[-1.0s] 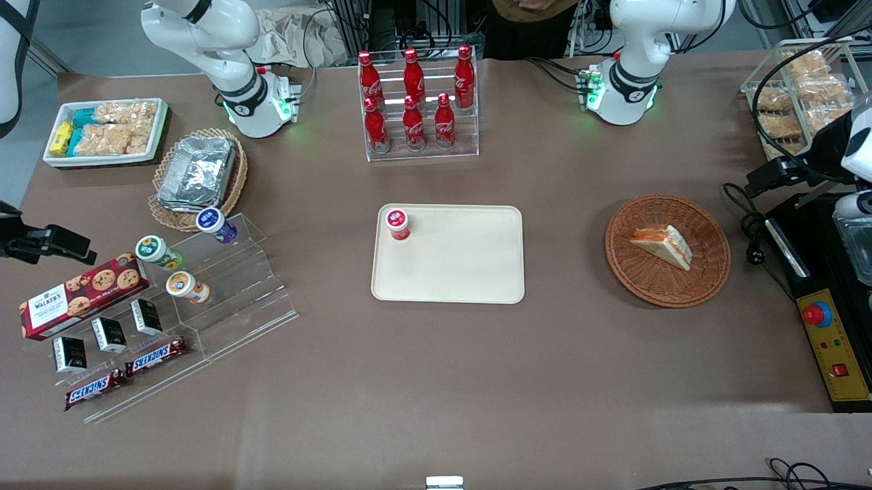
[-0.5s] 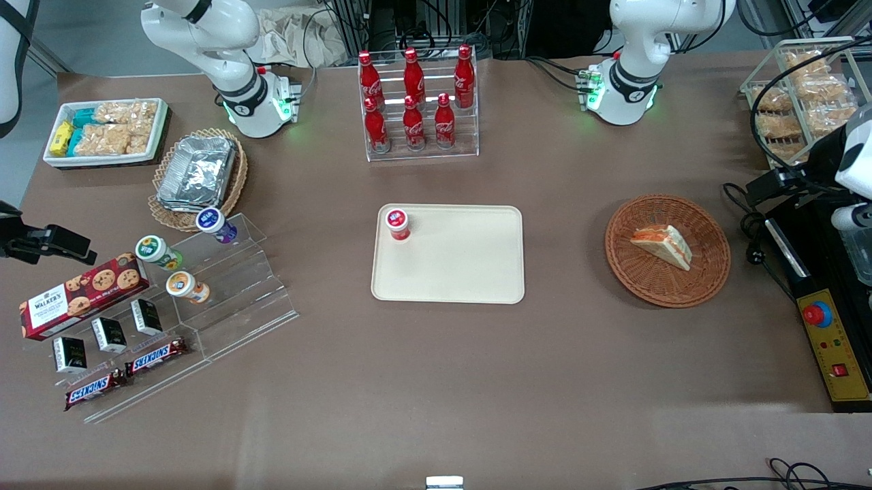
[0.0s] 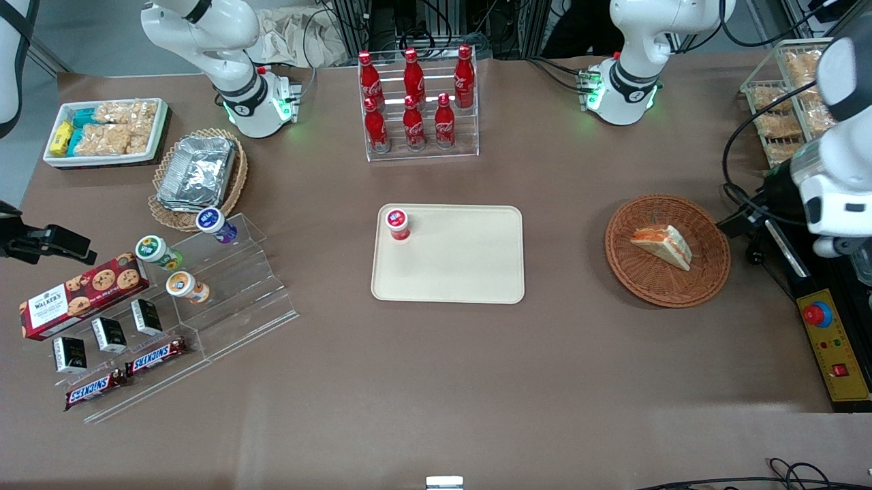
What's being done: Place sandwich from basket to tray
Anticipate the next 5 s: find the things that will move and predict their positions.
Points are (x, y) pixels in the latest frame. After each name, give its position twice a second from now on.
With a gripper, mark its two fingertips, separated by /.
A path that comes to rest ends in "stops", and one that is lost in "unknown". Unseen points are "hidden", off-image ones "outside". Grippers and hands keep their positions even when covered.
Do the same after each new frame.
wrapped triangular sandwich: (664, 245) (664, 245) (664, 245) (664, 245) (664, 246) (675, 243) (712, 226) (739, 202) (681, 199) (573, 230) (516, 259)
gripper: (723, 230)/(758, 198) (686, 242)/(705, 210) (667, 252)/(681, 221) (658, 254)/(671, 225) (660, 252)/(667, 234) (665, 250)/(670, 240) (700, 229)/(707, 222) (745, 195)/(756, 189) (669, 176)/(683, 176) (569, 205)/(581, 206) (507, 236)/(517, 237)

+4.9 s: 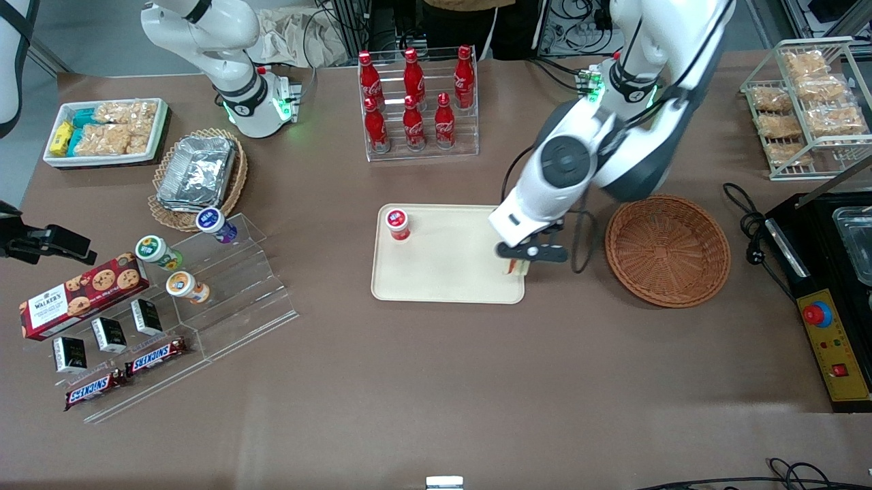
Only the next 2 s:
wrapped triangular sandwich: (518, 257) (511, 264) (505, 271) stops
gripper: (516, 230)/(527, 231) (494, 244)/(504, 245) (498, 251)/(507, 252) (489, 254)/(521, 255) (504, 253)/(547, 248)

